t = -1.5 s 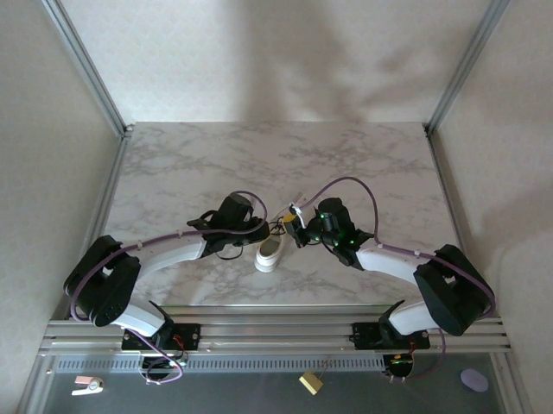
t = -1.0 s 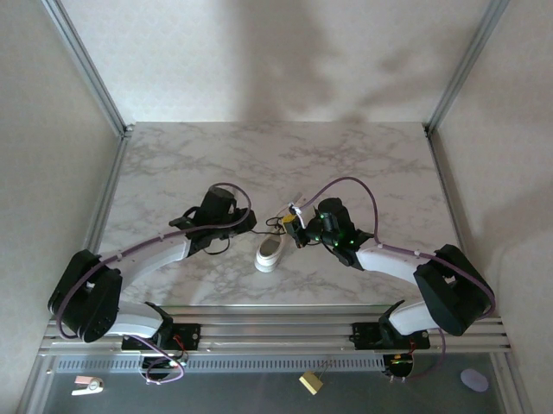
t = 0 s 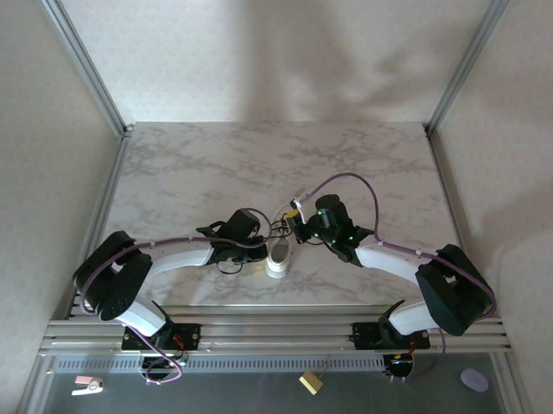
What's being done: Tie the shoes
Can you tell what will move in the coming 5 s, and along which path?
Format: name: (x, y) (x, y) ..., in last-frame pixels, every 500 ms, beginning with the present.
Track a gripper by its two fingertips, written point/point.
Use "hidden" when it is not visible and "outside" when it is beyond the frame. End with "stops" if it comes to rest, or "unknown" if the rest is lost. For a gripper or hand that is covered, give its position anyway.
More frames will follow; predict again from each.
white sneaker: (280, 241) (286, 237) (293, 233) stops
black shoelace: (279, 229) (283, 227) (287, 226) (287, 225) stops
robot's left gripper: (262, 253)/(264, 253) (289, 248)/(291, 248) (260, 235)/(269, 236) (247, 251)/(257, 253) (252, 250)/(252, 250) (248, 233)/(248, 233) (246, 224)/(248, 224) (238, 220)/(249, 221) (268, 207)/(277, 207) (281, 217)/(288, 216) (284, 220)/(288, 219)
robot's right gripper: (287, 217)/(287, 217) (298, 214)/(298, 214) (300, 217)/(300, 217) (299, 217)/(299, 217) (299, 217)/(299, 217) (297, 219)/(297, 219) (294, 219)/(294, 219) (294, 219)/(294, 219) (302, 221)/(302, 221) stops

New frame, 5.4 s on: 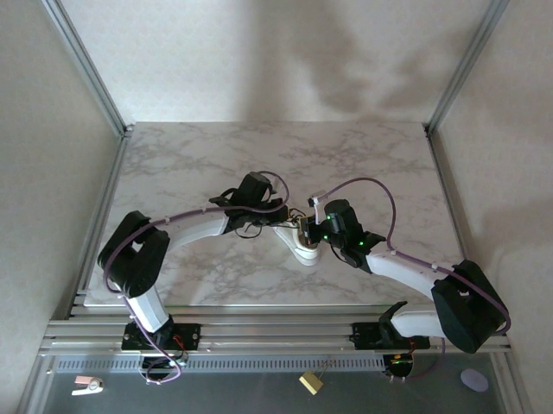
robot's left gripper: (286, 215)/(287, 214) (278, 228)/(280, 228) (277, 230)/(279, 230) (264, 223)/(275, 220) (272, 215)/(280, 215) (265, 227)/(272, 227) (274, 221)/(281, 221) (279, 218)/(284, 218) (278, 219)/(285, 219) (281, 221)/(282, 221) (277, 221)/(277, 220)

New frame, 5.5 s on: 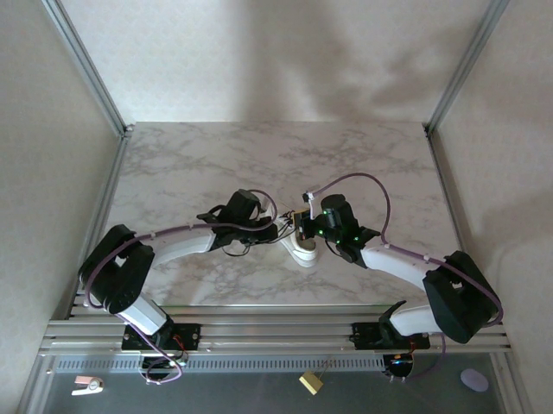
black shoelace: (283, 228) (284, 229) (284, 230) (283, 230) (284, 229) (284, 227) (283, 223) (285, 219) stops
robot's left gripper: (276, 234)/(277, 234) (281, 240)/(282, 240) (280, 241)/(285, 240) (266, 234)/(277, 234) (251, 259)/(264, 262) (252, 259)/(252, 259) (250, 231)/(250, 231) (256, 201)/(256, 201) (265, 191)/(266, 191) (279, 191)/(281, 192) (261, 187)/(271, 189)

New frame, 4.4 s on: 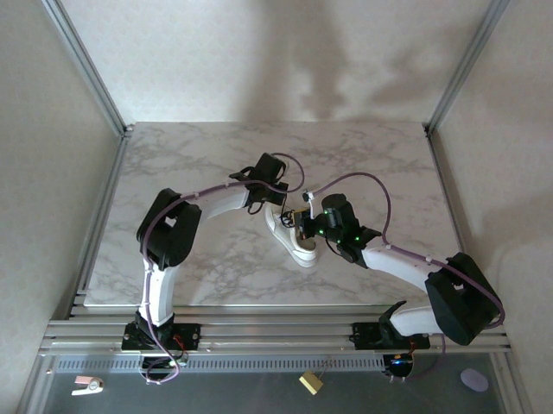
robot's left gripper: (278, 191)/(279, 191) (264, 186)/(276, 189) (281, 201)/(287, 202) (286, 206)/(291, 208) (284, 205)/(290, 207) (285, 206)/(291, 208) (286, 210)/(290, 212) (287, 209)/(288, 209) (284, 206)/(287, 208) (284, 211)/(289, 213) (283, 211)/(289, 213)

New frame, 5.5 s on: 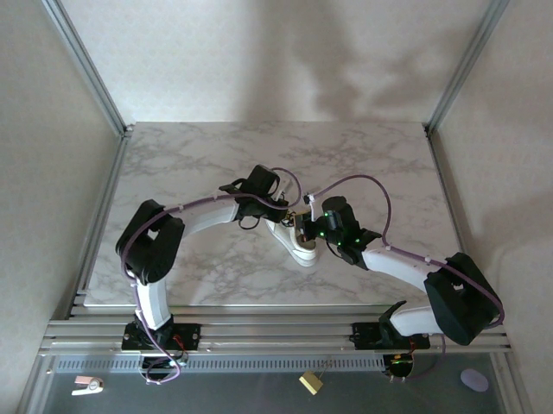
robot's left gripper: (285, 211)/(285, 212) (280, 209)/(280, 209) (270, 216)/(270, 216) (268, 212)/(275, 212) (278, 212)/(280, 212) (283, 211)/(286, 211) (281, 214)/(285, 214) stops

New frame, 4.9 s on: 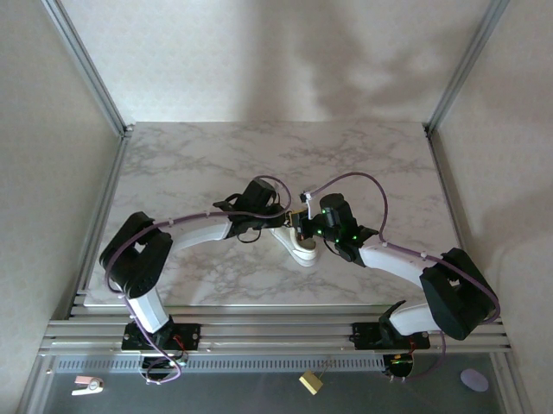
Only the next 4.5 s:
robot's left gripper: (279, 216)/(283, 216) (279, 218)/(283, 218) (282, 216)/(283, 216) (278, 209)/(278, 209) (276, 219)/(277, 219) (276, 232)/(276, 232) (269, 230)/(269, 230) (260, 222)/(268, 228) (260, 219)/(269, 227) (275, 227)/(283, 237)

